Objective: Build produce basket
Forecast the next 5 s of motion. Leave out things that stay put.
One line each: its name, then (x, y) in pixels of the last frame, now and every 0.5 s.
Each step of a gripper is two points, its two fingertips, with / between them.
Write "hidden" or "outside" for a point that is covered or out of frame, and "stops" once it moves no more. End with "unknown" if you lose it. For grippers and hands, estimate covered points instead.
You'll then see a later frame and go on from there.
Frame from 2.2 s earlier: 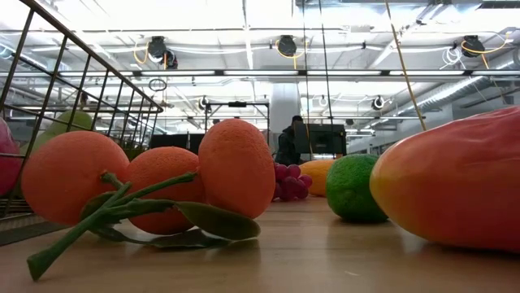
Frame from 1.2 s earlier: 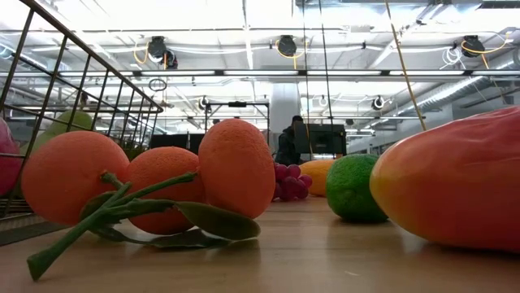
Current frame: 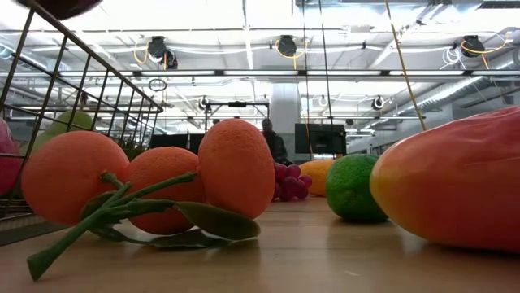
dark red round fruit: (62, 0) (36, 58) (10, 117) hidden hidden hidden hidden hidden hidden hidden hidden
dark red apple: hidden hidden hidden hidden hidden hidden hidden hidden (452, 123) (383, 14) (358, 13)
robot's left gripper: outside (42, 20)/(41, 19) (28, 65)/(22, 60) (13, 65)/outside outside outside outside outside outside outside outside
robot's right gripper: outside outside outside outside outside outside/(506, 54) (471, 113)/outside (475, 154)/outside (454, 91)/(489, 130) outside/(391, 30) outside/(335, 20)

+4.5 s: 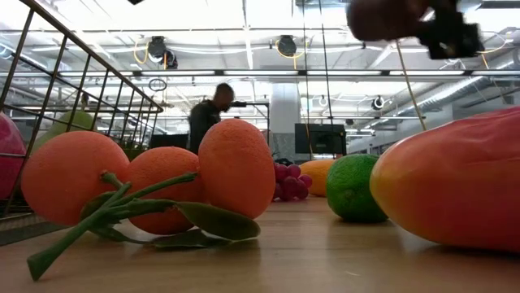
dark red apple: (383, 14) (358, 13) (333, 12) (327, 27) (325, 29) (324, 31) (323, 33) (323, 34) (320, 31) (311, 22) (285, 4)
robot's left gripper: outside outside outside outside (305, 0)/outside (307, 8)/outside (313, 23)/(323, 2) (318, 14)/(318, 13) (317, 11)/(317, 11) (313, 5)/(313, 5) outside
robot's right gripper: outside/(391, 30) outside/(335, 20) outside/(324, 27) (324, 22)/(324, 44) (323, 25)/(323, 47) (321, 29)/(321, 50) (321, 29)/(320, 50) (321, 32)/(321, 51) (316, 25)/(317, 46) (315, 21)/(317, 47) (321, 17)/(320, 50)

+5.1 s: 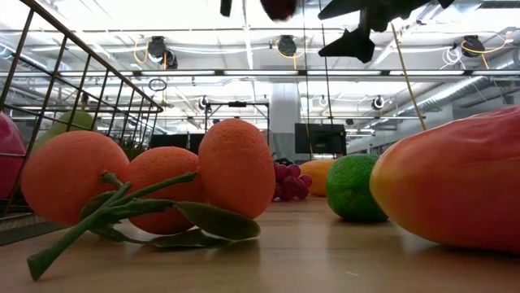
dark red apple: (279, 0) hidden hidden hidden hidden hidden hidden hidden (116, 21) (52, 77) (23, 124)
robot's left gripper: outside outside outside outside outside outside outside outside outside (85, 71)/(85, 71) (54, 121)/(54, 121)
robot's right gripper: (321, 17)/(322, 52) outside/(329, 34) outside outside outside outside outside outside outside outside outside

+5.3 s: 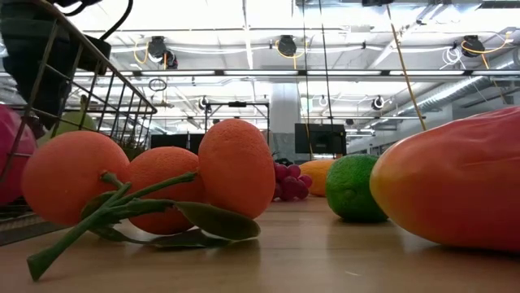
yellow-orange mango: (327, 178) (327, 178) (327, 178) (327, 178) (327, 178) (327, 178) (327, 178) (325, 163) (323, 85) (338, 31) hidden
robot's left gripper: (54, 133)/(54, 130) (135, 81)/(147, 62) (190, 16)/(196, 3) (223, 23)/(231, 11) (224, 18)/(231, 5) (225, 14)/(231, 1) (225, 17)/(229, 5) (225, 21)/(230, 9) (224, 23)/(230, 11) (223, 26)/(230, 15) (222, 28)/(230, 18)
robot's right gripper: outside outside outside/(339, 29) (371, 13)/(357, 56) (343, 62)/(336, 88) (334, 139)/(336, 155) (336, 167)/(338, 178) (330, 159)/(334, 171) (324, 71)/(327, 97) outside outside

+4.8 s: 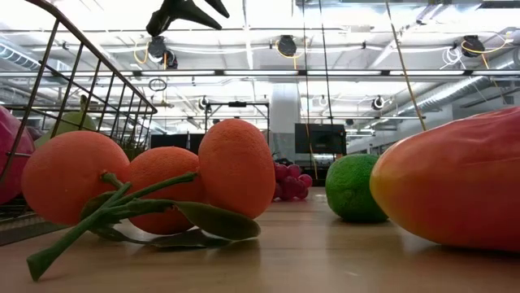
robot's left gripper: (223, 28)/(230, 17) (223, 28)/(229, 18) (223, 28)/(229, 18) (223, 28)/(229, 19) (222, 35)/(229, 26) (222, 36)/(229, 27) (227, 29)/(233, 19) (227, 8)/outside outside outside outside

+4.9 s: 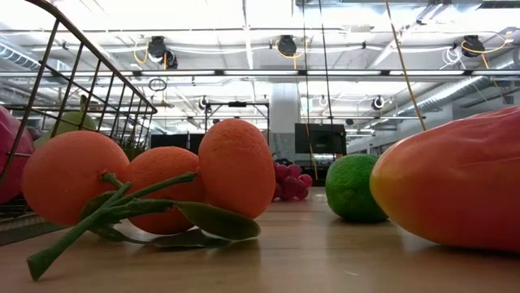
yellow-orange mango: hidden hidden hidden hidden hidden (65, 0) (53, 16) (38, 34) (35, 48) (34, 91) (34, 91)
robot's left gripper: outside outside outside outside outside outside (56, 52)/(76, 21) (51, 70)/(79, 49) (38, 69)/(81, 42) (92, 43)/(127, 8) (168, 2)/outside

